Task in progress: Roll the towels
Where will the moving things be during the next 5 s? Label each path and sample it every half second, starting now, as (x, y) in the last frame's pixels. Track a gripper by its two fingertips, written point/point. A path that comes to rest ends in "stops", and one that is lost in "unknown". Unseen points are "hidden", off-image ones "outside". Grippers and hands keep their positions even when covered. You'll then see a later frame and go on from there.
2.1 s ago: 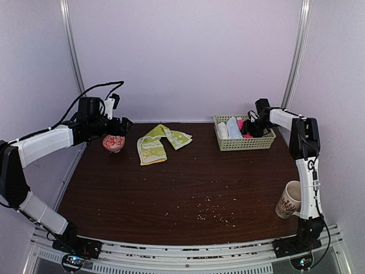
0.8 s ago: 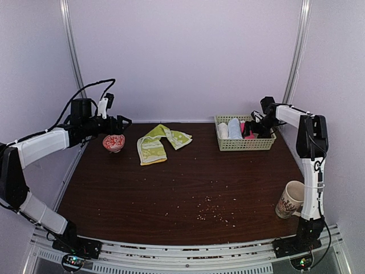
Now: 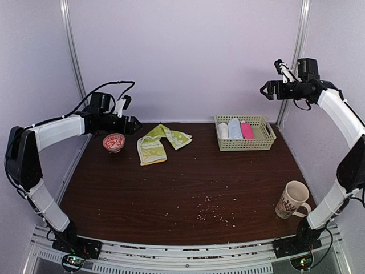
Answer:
green and white patterned towel: (160, 143) (160, 143) (161, 143) (162, 143) (163, 143) (163, 143) (162, 142) (156, 122) (150, 102) (188, 197) (179, 224)
robot's left gripper: (129, 125)/(142, 127) (134, 134)/(151, 140) (134, 148)/(138, 148) (143, 155)/(146, 155) (172, 101)/(172, 101) (152, 136)/(161, 138) (142, 138)/(149, 138) (146, 142)/(146, 142) (164, 85)/(164, 85) (183, 182)/(183, 183) (167, 173)/(170, 178)
robot's right gripper: (260, 91)/(277, 90) (248, 133)/(257, 129) (247, 135)/(256, 129) (247, 136)/(255, 130) (246, 140)/(254, 134) (245, 141)/(253, 136) (245, 142)/(253, 137) (244, 145)/(252, 140) (244, 141)/(252, 137) (246, 134)/(254, 129) (225, 160)/(229, 152)

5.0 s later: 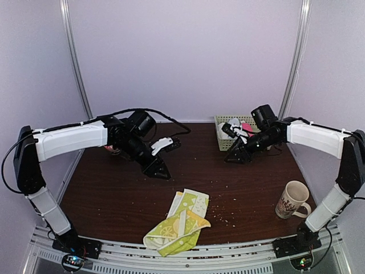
green and white patterned towel: (179, 224) (179, 224) (179, 224) (187, 206) (191, 202) (190, 191) (186, 168) (185, 173) (184, 186) (185, 194) (190, 174)
robot's left gripper: (167, 173)/(170, 178) (168, 195)/(170, 201) (168, 209)/(170, 216) (170, 211)/(173, 220) (169, 200)/(174, 210) (167, 181)/(167, 181) (134, 141)/(134, 141) (135, 166)/(142, 171) (136, 177)/(144, 180) (136, 180)/(144, 183) (133, 168)/(141, 170)
robot's right gripper: (225, 160)/(229, 152) (201, 187)/(203, 180) (191, 195)/(191, 193) (195, 178)/(195, 178) (199, 183)/(200, 183) (204, 164)/(204, 164) (237, 128)/(237, 128) (248, 200)/(247, 195) (235, 186)/(239, 182) (233, 189)/(235, 186) (227, 145)/(227, 145)

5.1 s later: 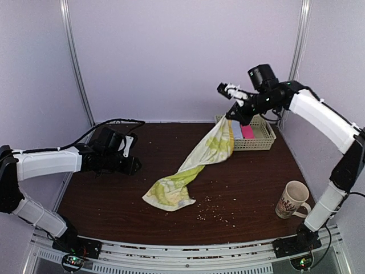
green and white patterned towel: (191, 169) (234, 137) (200, 134) (169, 176) (183, 210) (184, 210) (185, 210) (190, 200) (196, 171) (191, 136) (209, 161)
robot's left gripper: (133, 164)/(141, 166) (151, 164)/(158, 166) (145, 144)/(152, 145) (140, 142)/(148, 144) (152, 166)/(159, 168) (171, 172)/(176, 175) (176, 178)/(177, 179) (157, 164)/(158, 165) (140, 145)/(140, 145) (119, 111)/(120, 111) (108, 126)/(108, 126)
robot's right gripper: (227, 116)/(227, 116) (235, 108)/(236, 108) (200, 79)/(200, 78) (208, 140)/(208, 140) (235, 190)/(235, 189) (237, 191)/(237, 191) (237, 192)/(237, 192) (246, 171)/(246, 171) (256, 151)/(256, 151) (265, 121)/(266, 121) (274, 134)/(274, 134)

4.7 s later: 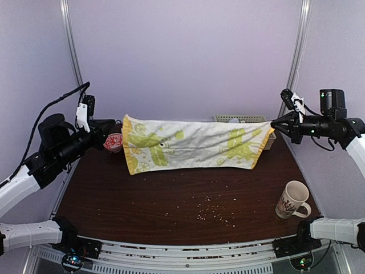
green and white patterned towel: (193, 145) (224, 174) (241, 193) (241, 193) (241, 193) (240, 192) (208, 165) (203, 139) (200, 167) (202, 189) (194, 185)
robot's left gripper: (113, 121)/(113, 121) (121, 129)/(123, 130) (195, 186)/(197, 196) (208, 209)/(206, 219) (209, 213)/(206, 223) (210, 219)/(210, 219) (174, 143)/(174, 143) (145, 121)/(145, 122) (127, 138)/(127, 138) (143, 158)/(143, 159) (137, 155)/(144, 156)
robot's right gripper: (272, 124)/(272, 124) (270, 139)/(270, 138) (262, 147)/(262, 147) (261, 149)/(261, 148) (261, 149)/(261, 149) (260, 149)/(260, 149) (261, 126)/(261, 126) (263, 106)/(264, 106) (273, 133)/(273, 133) (260, 151)/(260, 151) (248, 150)/(253, 148)

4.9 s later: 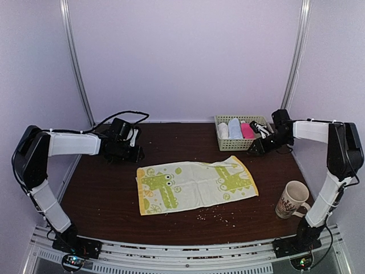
green and white patterned towel: (194, 186) (194, 184) (194, 186) (192, 190) stops
robot's left gripper: (137, 156)/(144, 157) (153, 171)/(154, 172) (149, 204)/(149, 204) (139, 206)/(139, 206) (134, 189)/(140, 192) (125, 152)/(134, 154) (131, 163)/(136, 163) (133, 161)/(139, 162) (131, 162)/(138, 162) (133, 168)/(138, 167) (139, 170)/(140, 170)
robot's right gripper: (248, 151)/(253, 150) (246, 178)/(248, 173) (247, 194)/(248, 190) (244, 210)/(244, 205) (241, 197)/(242, 189) (244, 159)/(249, 155) (242, 167)/(247, 165) (239, 167)/(242, 165) (239, 166)/(240, 166) (240, 161)/(240, 161) (239, 161)/(239, 161)

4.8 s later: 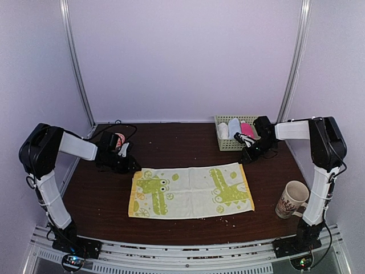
green and white patterned towel: (191, 191) (191, 190) (193, 177) (193, 179) (193, 186) (193, 190) (192, 191) (192, 192) (193, 189) (194, 186) (199, 182)
robot's left gripper: (137, 170)/(141, 169) (138, 167)/(139, 167) (140, 152)/(140, 152) (139, 156)/(140, 156) (137, 170)/(137, 170) (136, 176)/(136, 176) (135, 183)/(136, 183) (130, 176)/(134, 175) (141, 180)/(142, 180) (141, 182)/(142, 182) (150, 174)/(151, 174)
robot's right gripper: (239, 161)/(240, 161) (240, 161)/(240, 161) (245, 149)/(245, 149) (247, 152)/(247, 152) (250, 167)/(250, 167) (251, 176)/(251, 176) (249, 185)/(249, 184) (252, 187)/(253, 183) (243, 181)/(246, 178) (243, 173)/(246, 170) (244, 159)/(247, 156)

